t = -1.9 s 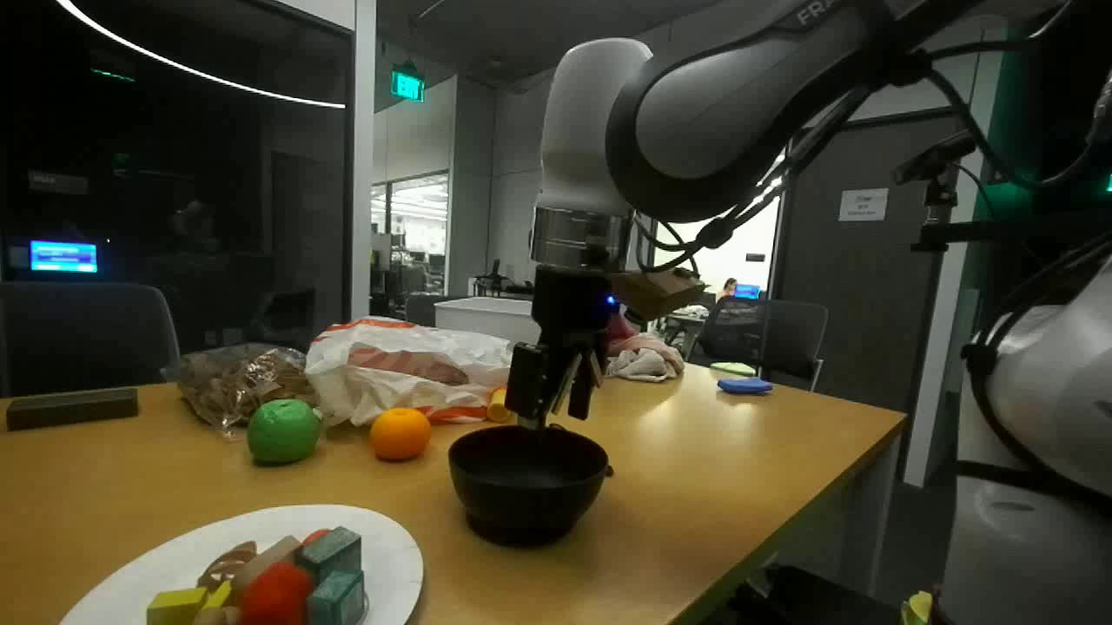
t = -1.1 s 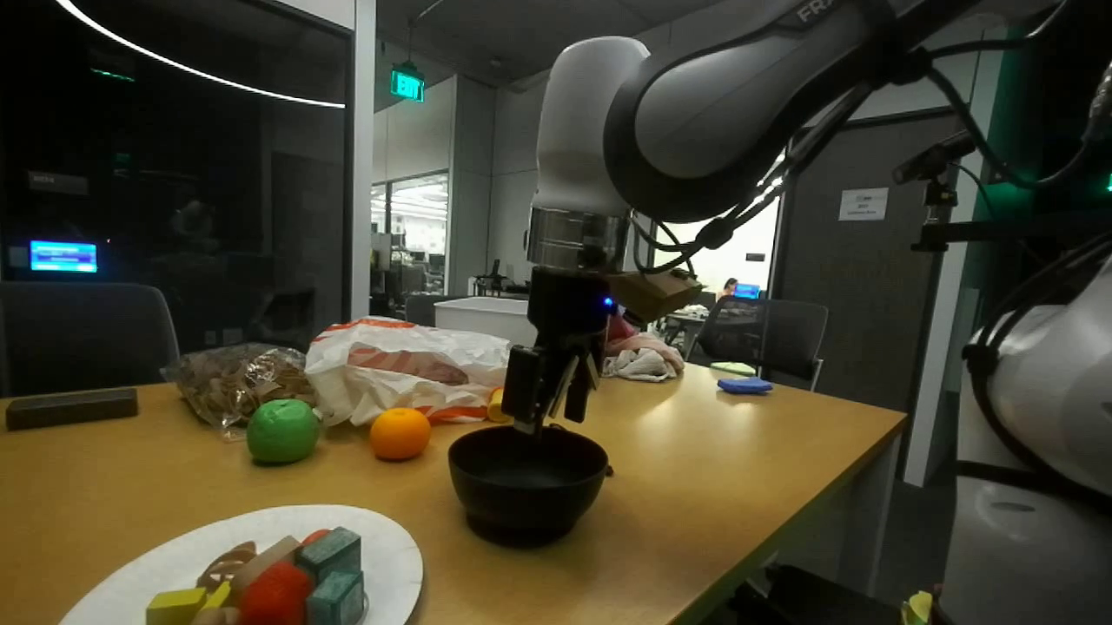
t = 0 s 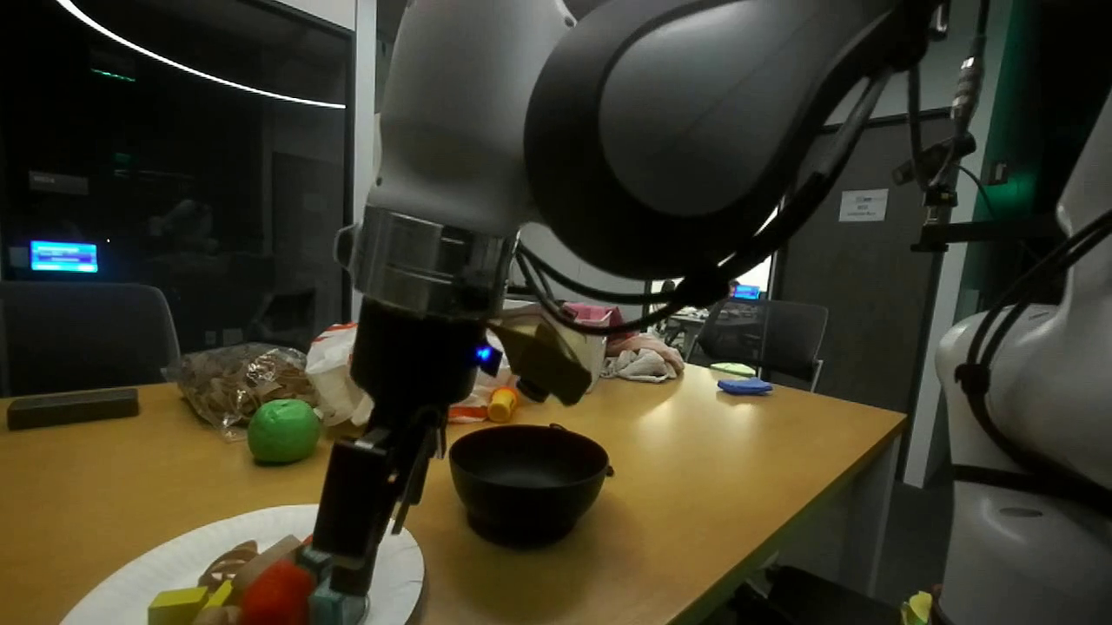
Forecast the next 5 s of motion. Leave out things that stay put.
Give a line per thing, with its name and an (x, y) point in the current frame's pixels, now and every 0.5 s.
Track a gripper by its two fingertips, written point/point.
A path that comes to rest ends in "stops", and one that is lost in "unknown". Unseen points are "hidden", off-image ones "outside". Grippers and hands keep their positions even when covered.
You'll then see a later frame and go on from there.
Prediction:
green block: hidden hidden hidden hidden (191, 595) (271, 473) (424, 372) (535, 396) (499, 484) (533, 484) (535, 484)
red toy strawberry: (276, 599) hidden hidden (229, 583) (239, 584) (246, 593) stops
yellow block: (186, 613) (186, 613) (186, 613) (165, 606) (154, 605) stops
gripper: (403, 500)/(354, 584) (312, 544)/outside (301, 570)/outside (287, 601)/outside (258, 601)/outside (283, 456)/(264, 487) (441, 327)/(431, 346) (549, 376)/(541, 395) (567, 395)/(551, 428) (492, 413)/(465, 460) (359, 507)/(331, 612)

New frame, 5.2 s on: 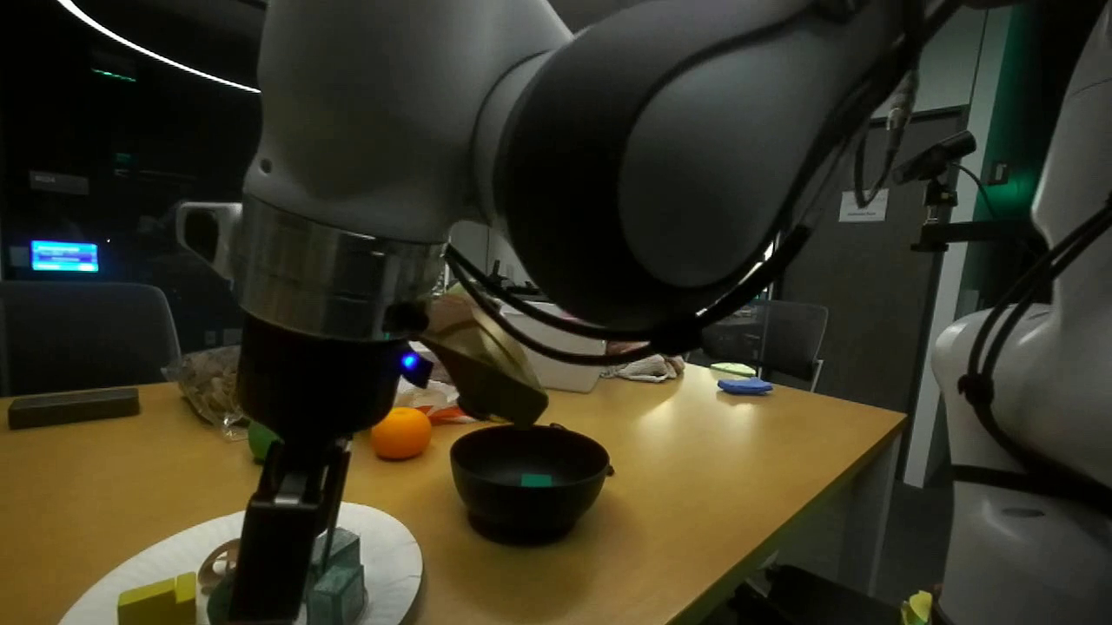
grey-blue block: (335, 597) (344, 590) (342, 586) (314, 579) (306, 510) (366, 408) (478, 383) (537, 435) hidden hidden hidden
grey-blue block: (327, 562) (330, 562) (331, 562) (304, 569) (281, 577) stops
red toy strawberry: (247, 597) (254, 596) (252, 597) (222, 607) (204, 609) stops
plain wooden block: hidden (266, 552) (263, 552) (241, 563) (227, 572) stops
gripper: (302, 506)/outside (320, 502)/(302, 597) (349, 539)/(336, 618) (335, 563)/(327, 602) (295, 510)/(283, 548) (375, 359)/(368, 385) (492, 347)/(485, 367) (550, 387)/(540, 409) (522, 379)/(496, 421) (419, 449)/(390, 522) (286, 536)/outside

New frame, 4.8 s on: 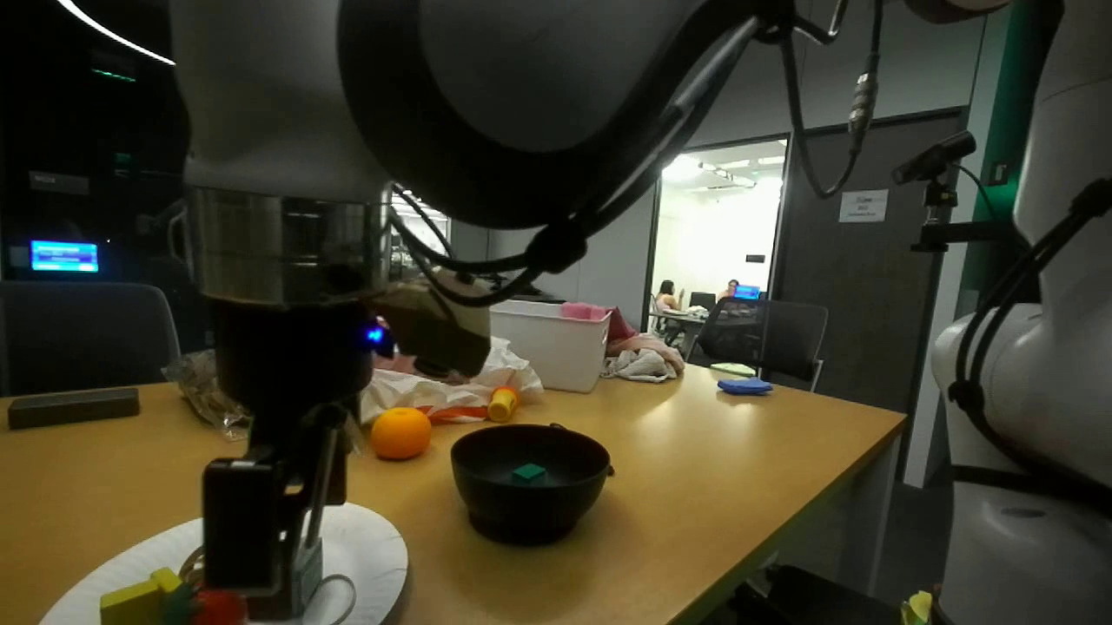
red toy strawberry: (203, 609) (197, 613) (192, 617) (206, 586) (259, 486) (312, 385) (398, 312) (492, 346) (542, 390) (543, 459) (547, 474)
plain wooden block: (229, 576) (221, 582) (212, 587) (206, 590) stops
yellow block: (139, 601) hidden hidden hidden hidden hidden (115, 609) stops
gripper: (329, 501)/(280, 604) (231, 576)/outside (186, 596)/outside (182, 617)/outside (181, 582)/outside (256, 400)/(248, 438) (388, 302)/(381, 329) (493, 338)/(483, 361) (546, 387)/(535, 407) (543, 403)/(516, 425) (499, 406)/(467, 440)

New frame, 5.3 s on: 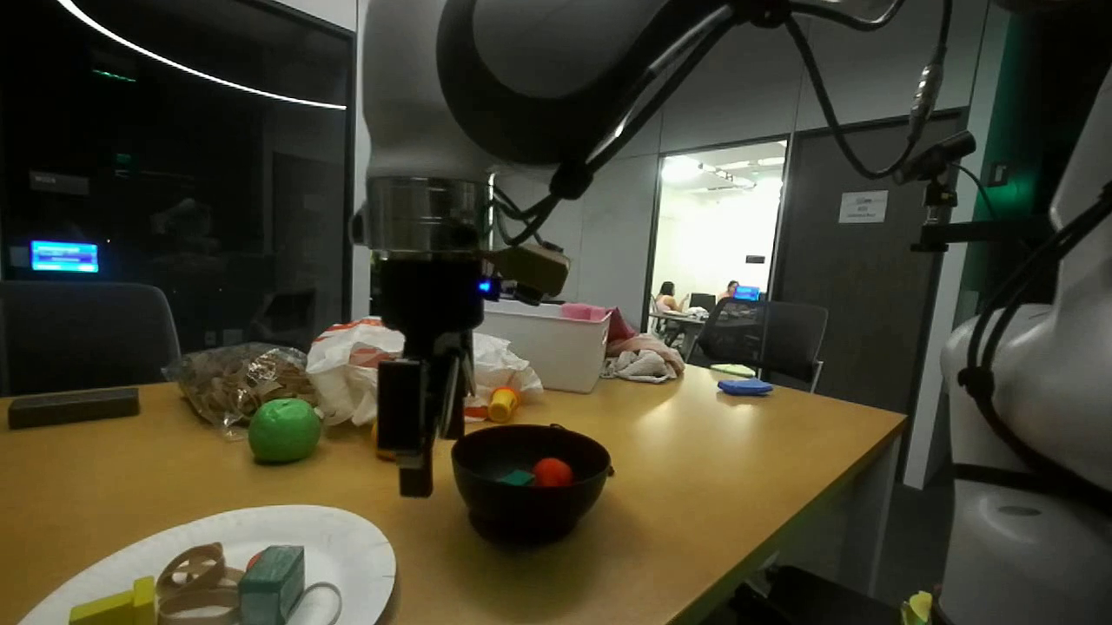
grey-blue block: (273, 583) (273, 583) (273, 583) (275, 581) (277, 580) (278, 578) (278, 577) (278, 570) (278, 556) stops
plain wooden block: (203, 592) (203, 592) (203, 592) (205, 591) (206, 589) (207, 589) (207, 589) (205, 584) (198, 564) (208, 512) (287, 399)
yellow block: (115, 609) (115, 609) (115, 609) (117, 607) (120, 606) (121, 604) (119, 604) (122, 599) (130, 587) stops
tan rubber bands: (195, 571) (195, 571) (195, 571) hidden hidden hidden hidden hidden (207, 575) (227, 529) (307, 413)
white paper plate: (207, 594) (207, 594) (207, 594) (208, 592) (209, 590) (210, 588) (208, 587) (206, 582) (205, 573) stops
gripper: (451, 437)/(421, 490) (329, 508)/(284, 598) (233, 547)/outside (172, 552)/outside (202, 512)/(179, 590) (256, 519)/(238, 586) (240, 549)/(211, 623) (210, 557)/(186, 610) (201, 574)/(197, 582) (196, 529)/(194, 535) (293, 393)/(292, 398)

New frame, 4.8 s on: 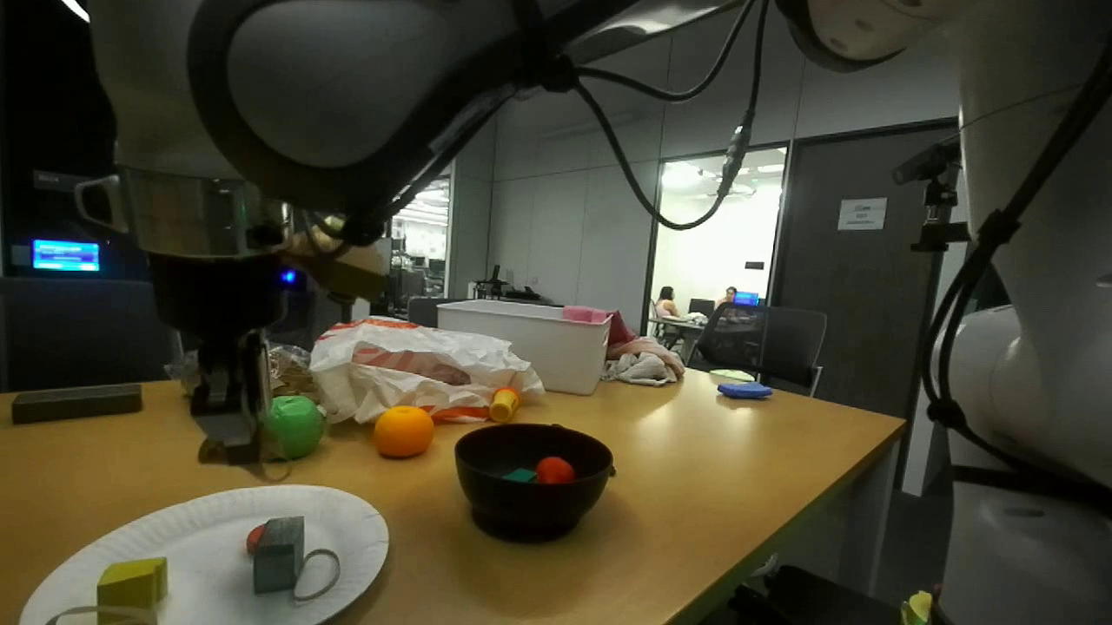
plain wooden block: (242, 450) (355, 331) (471, 316) (518, 385) (526, 453) (527, 461) stops
tan rubber bands: (264, 462) (372, 346) (485, 328) (531, 396) (528, 455) (513, 461) (500, 467) stops
gripper: (248, 451)/(247, 457) (363, 331)/(362, 335) (474, 319)/(472, 323) (523, 387)/(521, 391) (545, 409)/(534, 426) (542, 373)/(512, 399) (544, 340)/(511, 365) (555, 333)/(517, 351) (609, 329)/(570, 341) (620, 343)/(581, 356) (638, 370)/(599, 384)

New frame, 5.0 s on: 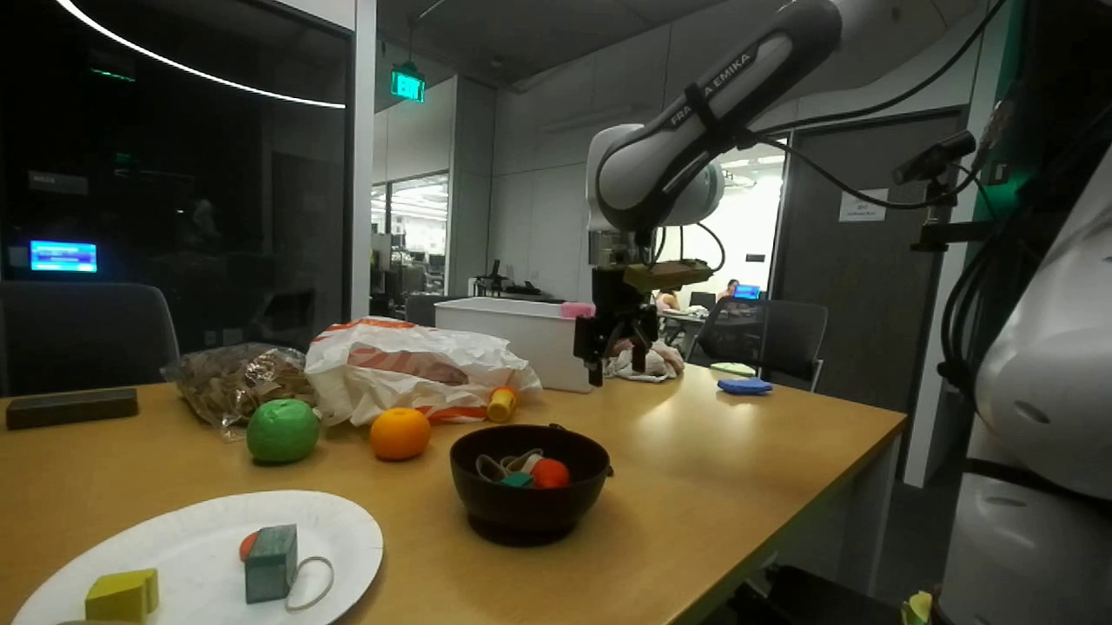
metal spoon: (580, 450) (580, 450) (580, 450) (580, 450) (580, 450) (580, 440) (580, 431) (576, 394) (571, 359) (590, 336) (614, 319)
gripper: (638, 370)/(599, 384) (652, 413)/(613, 426) (638, 432)/(600, 445) (627, 449)/(591, 464) (609, 455)/(585, 467) (596, 456)/(591, 459) (602, 449)/(598, 454) (600, 398)/(598, 405) (592, 354)/(591, 363) (621, 320)/(623, 330) (648, 274)/(654, 284)

